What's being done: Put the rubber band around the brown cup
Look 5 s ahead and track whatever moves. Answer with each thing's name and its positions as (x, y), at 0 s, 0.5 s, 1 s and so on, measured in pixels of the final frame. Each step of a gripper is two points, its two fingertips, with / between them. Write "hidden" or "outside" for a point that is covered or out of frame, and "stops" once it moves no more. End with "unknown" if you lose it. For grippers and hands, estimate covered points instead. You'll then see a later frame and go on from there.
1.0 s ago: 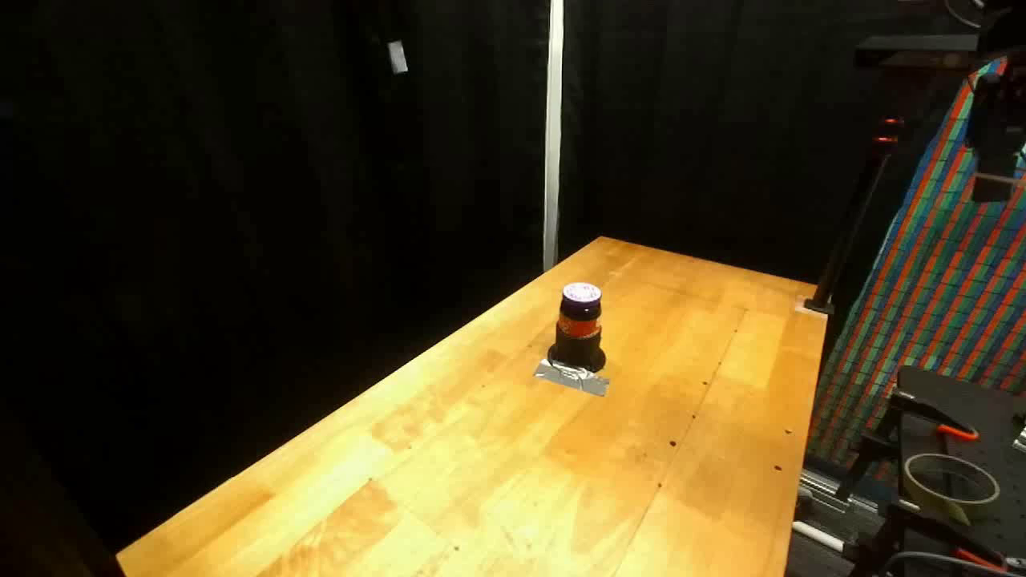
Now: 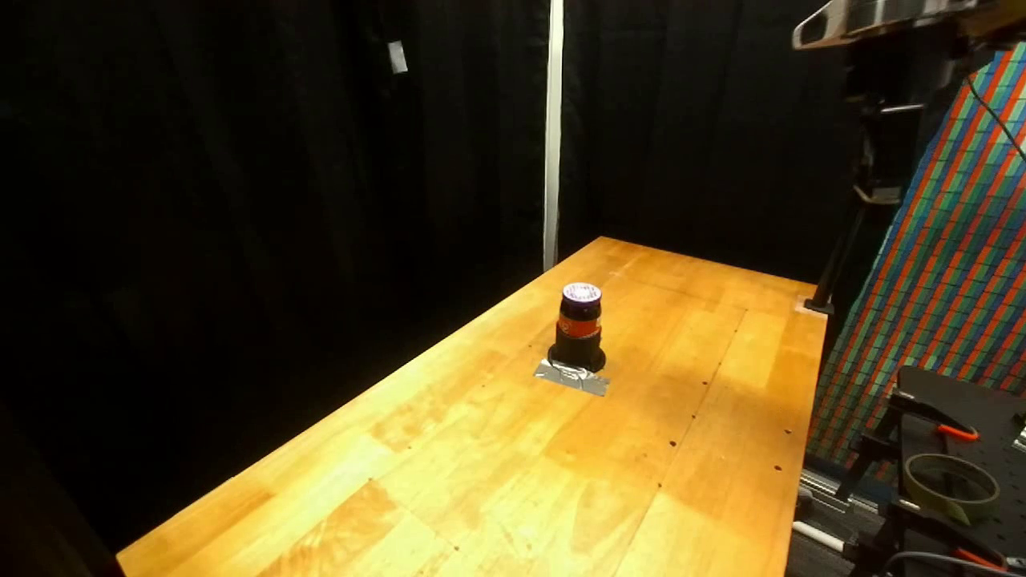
rubber band: (875, 181) (717, 213) (624, 258) (592, 268) (561, 279) (567, 289) (581, 294) (594, 302) (596, 312) (592, 318) (596, 324)
gripper: (864, 205)/(876, 223) (716, 233)/(716, 251) (631, 260)/(619, 280) (589, 266)/(572, 290) (575, 277)/(557, 303) (583, 292)/(565, 318) (596, 291)/(580, 318) (615, 297)/(602, 325) (618, 310)/(608, 332) (616, 337)/(612, 344) (616, 360)/(612, 367)

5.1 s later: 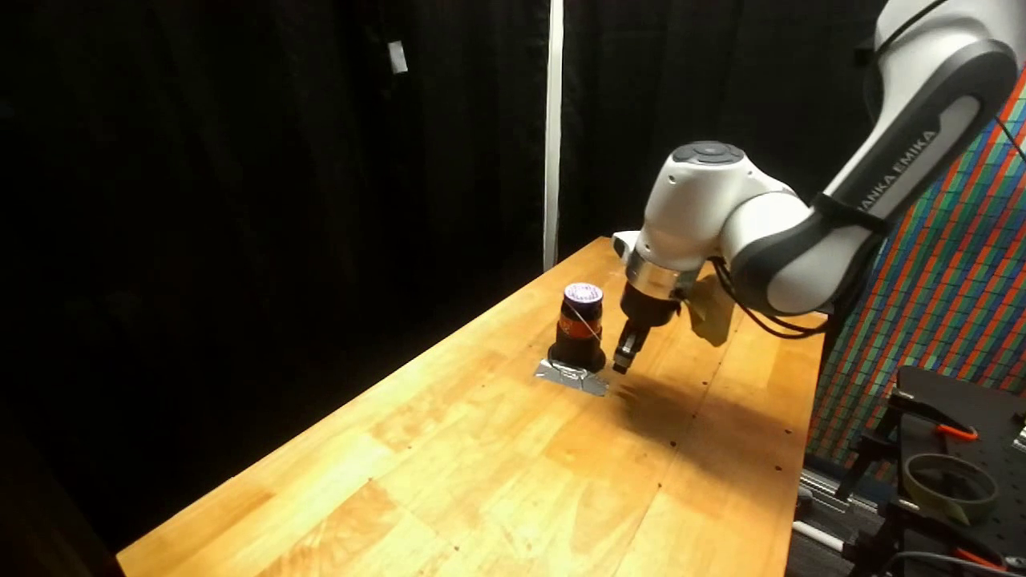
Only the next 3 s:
rubber band: (598, 325) (600, 312) (588, 306) stops
gripper: (620, 364)/(617, 370) (638, 342)/(634, 349) (616, 297)/(612, 304) (666, 347)/(662, 355) (726, 349)/(722, 369) (758, 327)/(753, 372) (731, 310)/(722, 355)

